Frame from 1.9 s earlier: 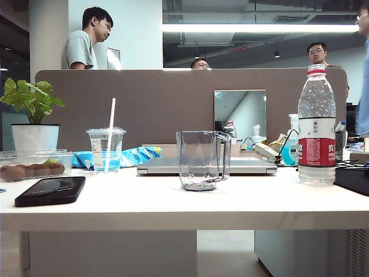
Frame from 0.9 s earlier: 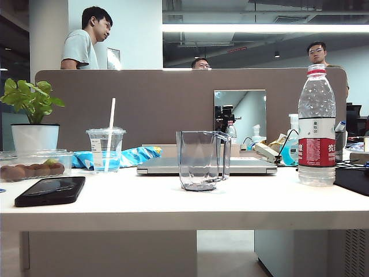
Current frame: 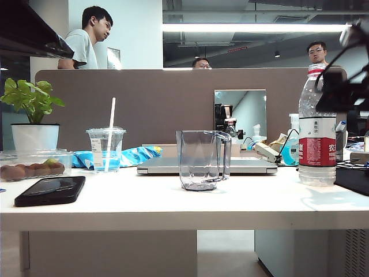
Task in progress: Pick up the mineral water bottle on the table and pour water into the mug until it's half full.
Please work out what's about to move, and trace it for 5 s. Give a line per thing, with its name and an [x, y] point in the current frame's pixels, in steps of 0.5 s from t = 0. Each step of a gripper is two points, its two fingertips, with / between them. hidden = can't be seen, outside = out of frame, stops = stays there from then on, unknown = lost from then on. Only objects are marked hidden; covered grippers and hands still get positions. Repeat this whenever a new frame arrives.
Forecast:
clear water bottle with red label: [317, 127] [317, 127] [317, 127] [293, 98] [266, 67] [273, 99] [273, 106] [274, 107] [275, 105] [274, 100] [273, 96]
robot's left gripper: [76, 55]/[76, 55] [75, 56]/[75, 56] [73, 58]/[73, 58] [72, 60]/[72, 60] [69, 70]/[69, 70] [69, 70]/[69, 70] [68, 71]/[68, 71] [68, 72]/[68, 72] [66, 77]/[66, 77] stops
robot's right gripper: [323, 107]/[366, 106] [310, 137]/[351, 135] [302, 141]/[334, 140] [286, 104]/[303, 98] [265, 88]/[272, 72] [280, 118]/[280, 99] [285, 126]/[279, 107] [287, 124]/[279, 105] [289, 123]/[281, 104] [285, 109]/[278, 91] [286, 112]/[279, 94]

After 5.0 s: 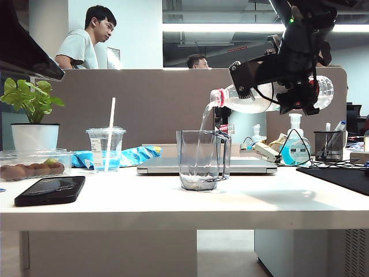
clear water bottle with red label: [273, 96] [273, 96] [274, 96] [274, 96] [275, 96] [275, 96] [265, 93] [263, 83] [270, 99] [268, 111] [267, 122]
robot's right gripper: [287, 112]/[279, 94] [288, 112]/[279, 94] [289, 112]/[279, 94] [289, 112]/[280, 94] [290, 112]/[281, 94] [290, 111]/[281, 93] [276, 112]/[272, 93] [257, 101]/[273, 91] [258, 108]/[279, 106] [252, 125]/[273, 125] [252, 138]/[273, 137]

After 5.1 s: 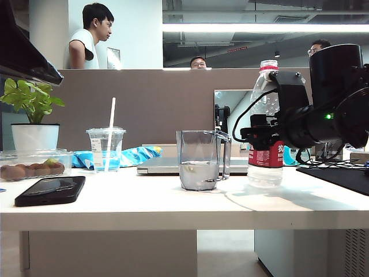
robot's left gripper: [64, 82]/[64, 82] [65, 80]/[65, 80] [44, 41]/[44, 41] outside outside outside outside outside outside outside outside
robot's right gripper: [252, 139]/[273, 138] [242, 137]/[276, 136] [254, 131]/[292, 129] [314, 72]/[315, 72] [316, 82]/[316, 82] [320, 83]/[321, 83] outside outside stops

